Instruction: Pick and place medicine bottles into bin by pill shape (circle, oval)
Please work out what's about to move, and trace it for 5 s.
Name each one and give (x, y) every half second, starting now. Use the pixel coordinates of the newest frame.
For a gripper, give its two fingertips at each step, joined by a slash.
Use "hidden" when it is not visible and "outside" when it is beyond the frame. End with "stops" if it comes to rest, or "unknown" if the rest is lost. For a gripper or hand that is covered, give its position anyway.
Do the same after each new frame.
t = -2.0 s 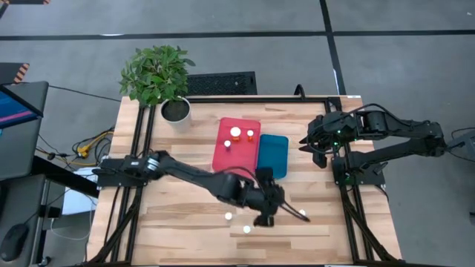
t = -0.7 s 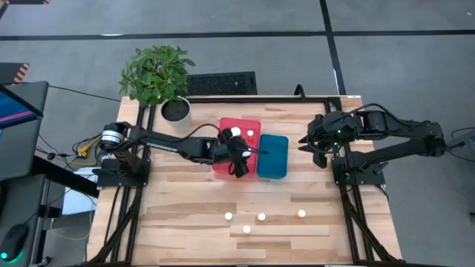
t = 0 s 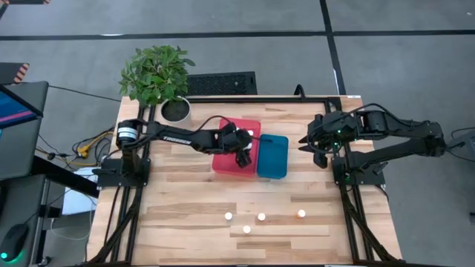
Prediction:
robot's left gripper: (246, 140)/(250, 149) (246, 141)/(250, 150) (245, 141)/(249, 149) (247, 140)/(252, 149) (245, 140)/(251, 150) (244, 136)/(251, 149) (245, 133)/(252, 146) (247, 139)/(254, 153) (258, 140)/(265, 156) (261, 149)/(267, 166) (259, 150)/(266, 166)
robot's right gripper: (298, 149)/(299, 143) (298, 150)/(299, 143) (299, 150)/(299, 143) (299, 150)/(299, 143) (299, 150)/(299, 143) (300, 151)/(301, 144) (316, 184)/(317, 180) (322, 216)/(323, 211) (315, 219)/(316, 214) (304, 218)/(305, 213) (295, 213)/(297, 208)

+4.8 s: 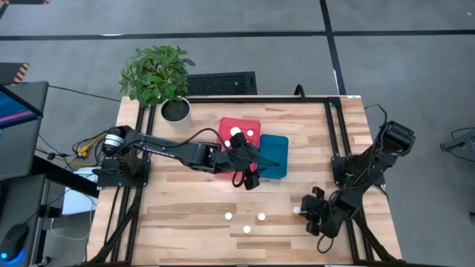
small orange medicine bottle: (296, 211) (292, 205) (285, 202) (281, 200) stops
robot's left gripper: (260, 150)/(266, 167) (259, 150)/(265, 167) (259, 150)/(265, 167) (260, 154)/(266, 170) (276, 178)/(279, 195) (282, 190)/(284, 206) (284, 189)/(286, 206) (281, 190)/(282, 204) (278, 188)/(278, 202) (282, 186)/(280, 200) (282, 182)/(280, 196)
robot's right gripper: (298, 215)/(299, 210) (291, 210)/(292, 204) (282, 202)/(283, 196) (285, 207)/(285, 201) (299, 209)/(299, 204) (301, 209)/(301, 203) (301, 208)/(301, 203) stops

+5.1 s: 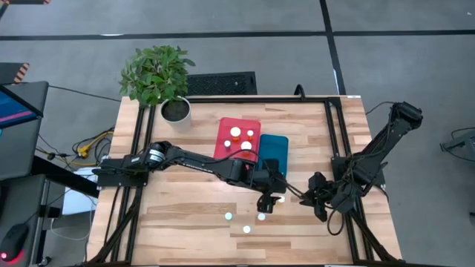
robot's left gripper: (281, 183)/(280, 197) (287, 192)/(285, 206) (290, 192)/(288, 206) (284, 192)/(282, 206) (283, 194)/(281, 206) (283, 196)/(282, 204) (283, 197)/(282, 202) (282, 194)/(282, 200) (284, 175)/(284, 182) (277, 135)/(279, 141) (277, 141)/(279, 146)

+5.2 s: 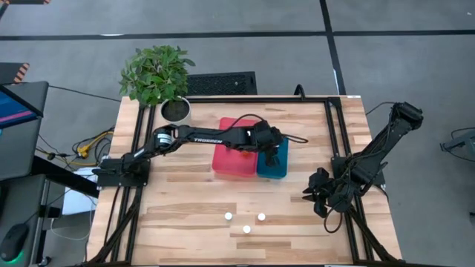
robot's left gripper: (275, 142)/(277, 147) (271, 142)/(272, 147) (270, 143)/(271, 148) (270, 144)/(271, 150) (270, 139)/(273, 151) (269, 148)/(272, 161) (246, 211)/(246, 226) (230, 211)/(231, 226) (231, 203)/(232, 217) (231, 207)/(230, 221) (231, 210)/(230, 224)

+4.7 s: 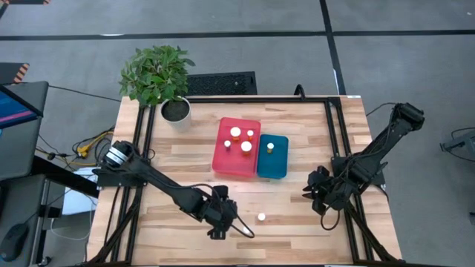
robot's left gripper: (231, 208)/(230, 221) (231, 210)/(230, 223) (230, 214)/(229, 221) (230, 214)/(229, 220) (241, 193)/(241, 199) (264, 152)/(266, 157) (272, 155)/(274, 160) (267, 157)/(268, 162) (266, 155)/(267, 161) (265, 153)/(267, 163) (267, 151)/(270, 165)

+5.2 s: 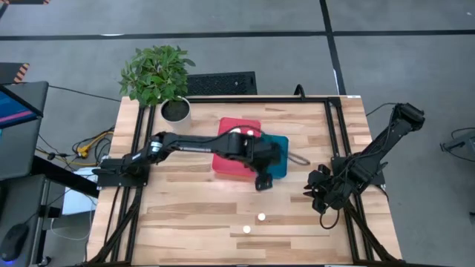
small white-capped medicine bottle: (261, 217) hidden hidden hidden hidden hidden hidden hidden (276, 155) stops
robot's left gripper: (268, 162)/(271, 176) (272, 202)/(271, 218) (272, 212)/(268, 227) (263, 212)/(260, 224) (263, 209)/(259, 220) (263, 212)/(261, 220) (264, 212)/(262, 218) (270, 172)/(270, 178) (276, 147)/(276, 153) (279, 152)/(279, 157) (276, 148)/(276, 153)

